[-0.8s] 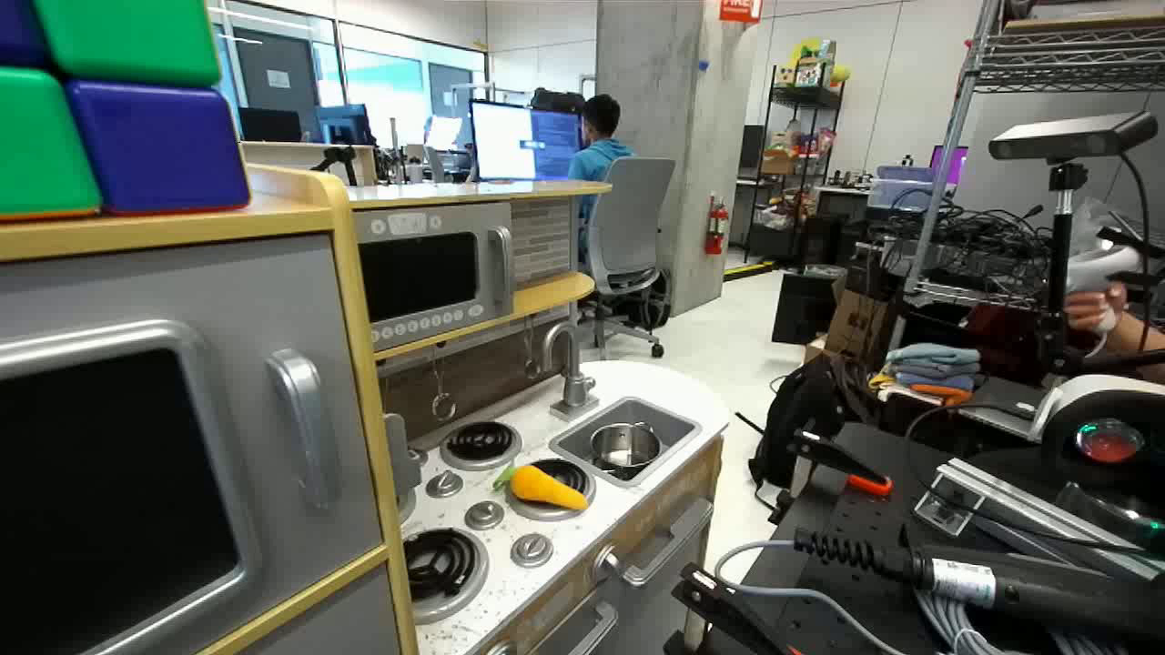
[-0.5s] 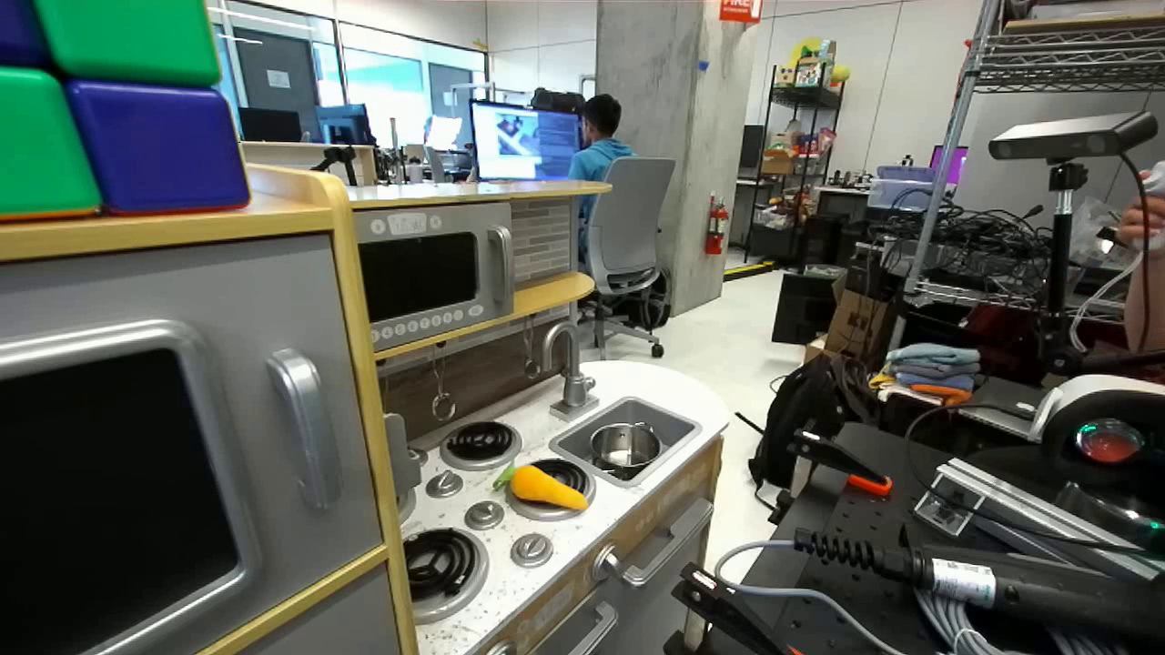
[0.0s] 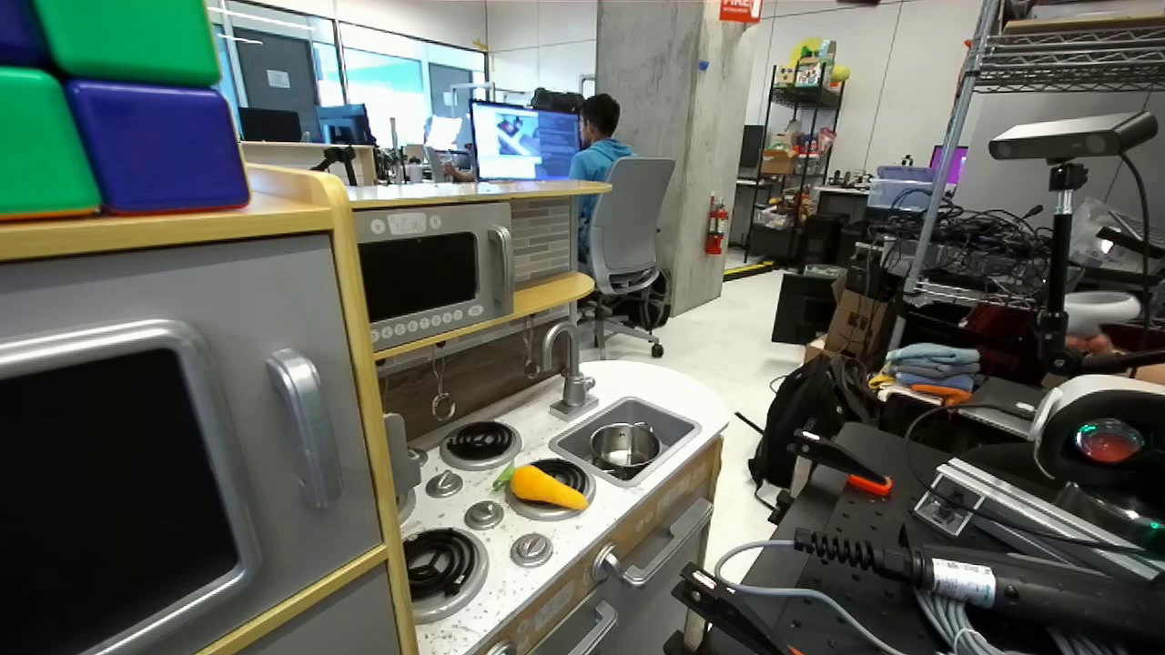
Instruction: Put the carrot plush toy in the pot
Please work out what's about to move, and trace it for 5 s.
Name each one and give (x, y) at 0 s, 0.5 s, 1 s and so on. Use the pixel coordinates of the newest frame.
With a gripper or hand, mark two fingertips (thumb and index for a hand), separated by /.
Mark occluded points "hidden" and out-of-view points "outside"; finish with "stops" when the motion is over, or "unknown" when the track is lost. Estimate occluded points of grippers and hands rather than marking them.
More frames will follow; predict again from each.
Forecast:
white VR controller: (1096, 324) (1019, 402) (1069, 336) (1128, 260) (1149, 267) hidden hidden (1006, 430) (1008, 438) (1020, 430) (1032, 421)
human hand: (1089, 337)/(1065, 344) (1012, 395)/(986, 412) (1065, 330)/(1041, 348) (1128, 256)/(1104, 274) (1138, 262)/(1115, 277) outside outside (994, 416)/(967, 441) (1003, 422)/(974, 447) (1012, 411)/(988, 439) (1018, 402)/(998, 431)
gripper: (856, 6)/outside (787, 282)/(760, 325) (704, 342)/(653, 383) (694, 348)/(652, 393) (674, 342)/(660, 382) (665, 352)/(645, 394) (601, 421)/(567, 466) (560, 418)/(522, 460) (558, 432)/(520, 475) (558, 463)/(524, 496) (557, 473)/(548, 480)

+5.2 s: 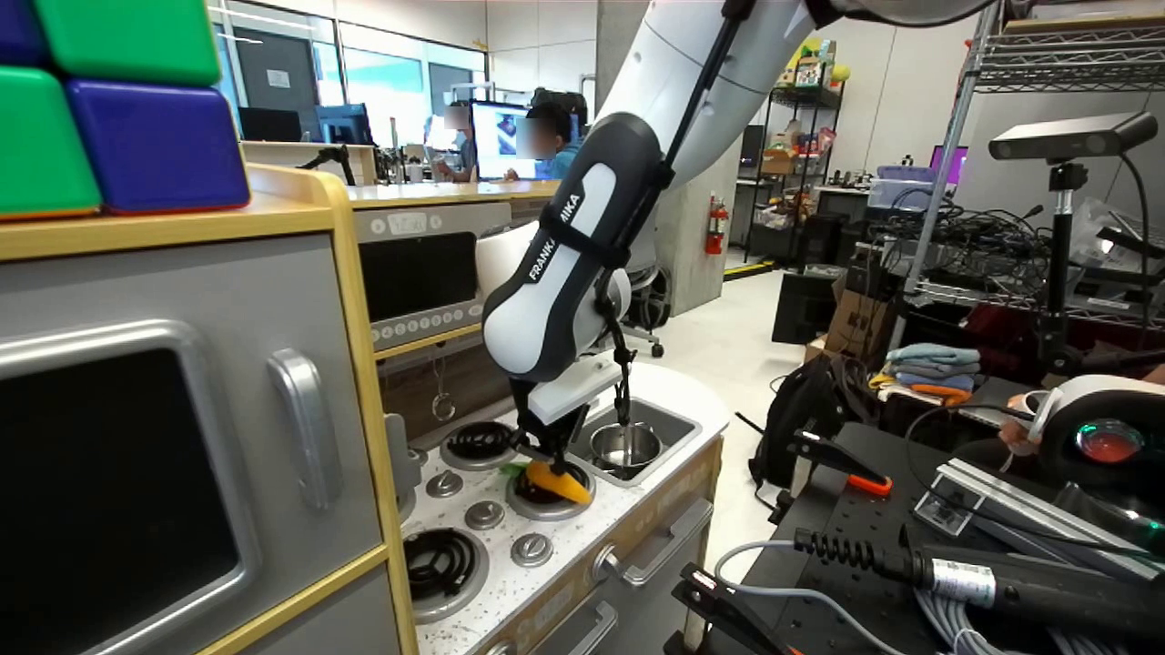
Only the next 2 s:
orange carrot plush toy: (550, 479) (550, 468) (569, 390) (622, 377) (642, 426)
white VR controller: (1036, 418) (1078, 326) (1040, 366) (1015, 390) (1030, 374)
human hand: (1019, 400)/(1001, 429) (1062, 325)/(1027, 336) (1035, 360)/(1011, 377) (1015, 383)/(988, 399) (1030, 368)/(1004, 384)
gripper: (561, 469)/(560, 470) (559, 460)/(558, 460) (577, 376)/(576, 376) (635, 370)/(634, 370) (641, 376)/(626, 381)

